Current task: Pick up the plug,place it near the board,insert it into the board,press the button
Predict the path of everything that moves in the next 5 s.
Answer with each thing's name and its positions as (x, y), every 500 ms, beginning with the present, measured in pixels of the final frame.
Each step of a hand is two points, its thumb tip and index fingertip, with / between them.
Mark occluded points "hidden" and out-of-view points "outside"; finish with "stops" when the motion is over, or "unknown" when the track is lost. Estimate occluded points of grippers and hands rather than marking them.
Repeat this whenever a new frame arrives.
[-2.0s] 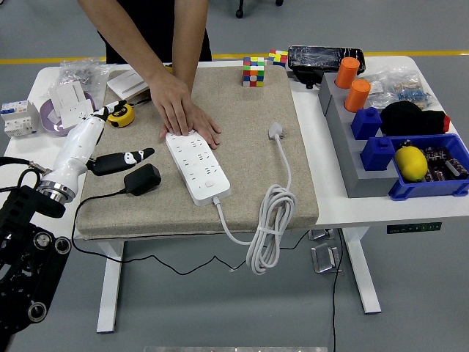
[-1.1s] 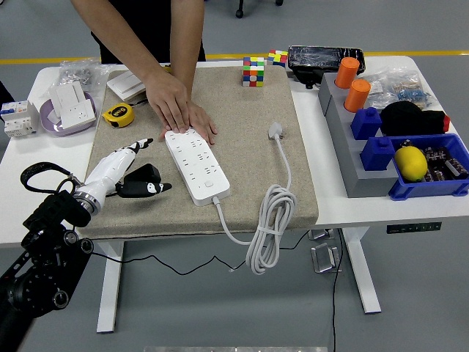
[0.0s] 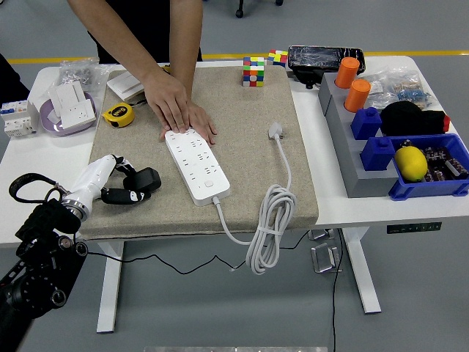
black power adapter plug: (142, 183) (141, 177) (154, 166) (172, 158) (177, 158) (171, 158) (169, 158) (170, 158) (175, 159) stops
white and black robot hand: (149, 195)/(136, 175) (149, 190)/(133, 171) (162, 180)/(147, 160) (179, 172)/(164, 150) (184, 172)/(169, 150) (178, 172)/(163, 150) (177, 171)/(161, 150) (178, 170)/(162, 150) (182, 171)/(167, 150) stops

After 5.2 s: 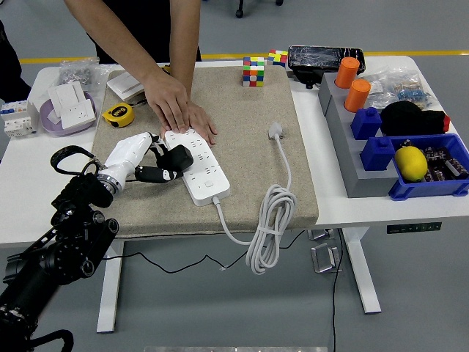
white and black robot hand: (182, 174)/(167, 153) (182, 175)/(166, 153) (180, 172)/(164, 150) (180, 174)/(164, 153) (180, 175)/(163, 153) (181, 175)/(165, 154) (183, 175)/(168, 155) (189, 170)/(173, 133) (179, 112)/(165, 97) (160, 137)/(147, 127) (168, 157)/(155, 144)

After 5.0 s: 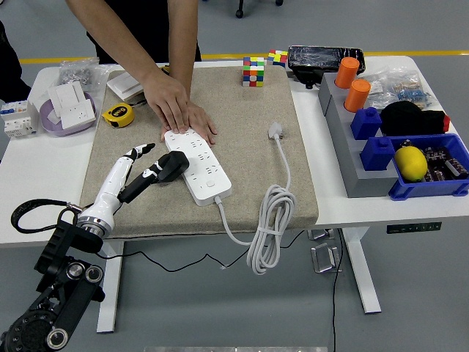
white and black robot hand: (168, 157)/(155, 144) (181, 163)/(168, 153) (192, 166)/(177, 153) (200, 168)/(185, 152) (209, 168)/(193, 153) (218, 167)/(203, 150) (224, 164)/(209, 146) (219, 155)/(203, 132) (208, 170)/(188, 144) (203, 183)/(181, 154) (210, 183)/(188, 154)

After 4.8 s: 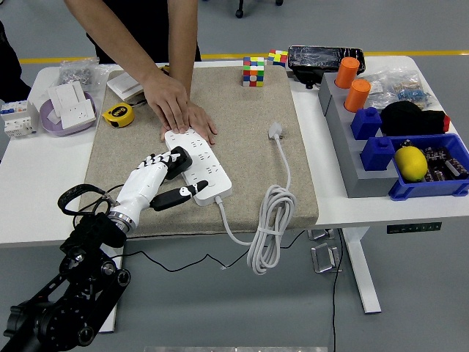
white and black robot hand: (207, 183)/(185, 154) (214, 183)/(192, 154) (218, 183)/(196, 153) (223, 183)/(201, 153) (225, 184)/(204, 154) (225, 183)/(203, 153) (236, 177)/(216, 139) (247, 173)/(236, 131) (242, 182)/(253, 155) (222, 201)/(237, 178) (206, 201)/(219, 177)

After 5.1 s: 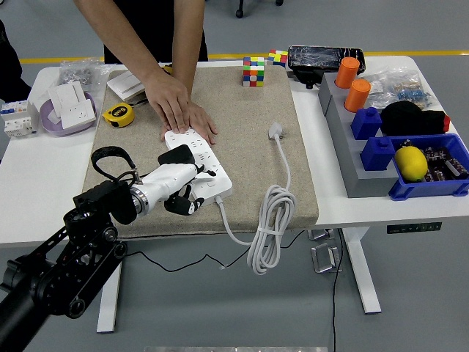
white and black robot hand: (203, 199)/(215, 175) (202, 205)/(215, 181) (202, 209)/(215, 184) (203, 205)/(217, 177) (208, 170)/(217, 139) (213, 146)/(206, 106) (182, 105)/(174, 74) (190, 122)/(185, 80) (188, 162)/(185, 112) (137, 174)/(136, 133) (85, 176)/(76, 138)
human hand on the left: (188, 123)/(183, 133) (188, 123)/(183, 133) (189, 123)/(183, 133) (190, 123)/(184, 133) (188, 123)/(183, 133) (188, 123)/(183, 133) (182, 113)/(177, 122) (179, 95)/(173, 104) (187, 110)/(185, 122) (191, 143)/(196, 163) (191, 134)/(195, 152)

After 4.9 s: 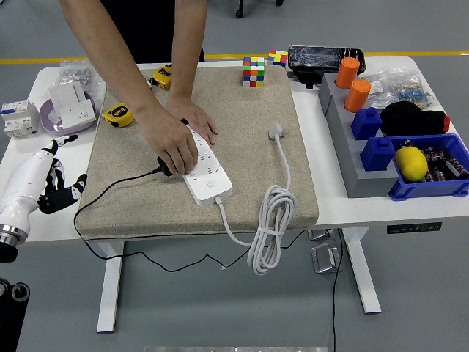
white and black robot hand: (86, 175)/(77, 136) (80, 181)/(70, 144) (143, 197)/(146, 159) (193, 209)/(206, 175) (199, 207)/(213, 177) (198, 211)/(211, 181) (199, 212)/(212, 183) (200, 213)/(214, 183) (200, 213)/(214, 184) (197, 205)/(210, 174) (194, 191)/(205, 159)
human hand on the left: (191, 142)/(196, 162) (193, 103)/(191, 112) (188, 118)/(183, 128) stops

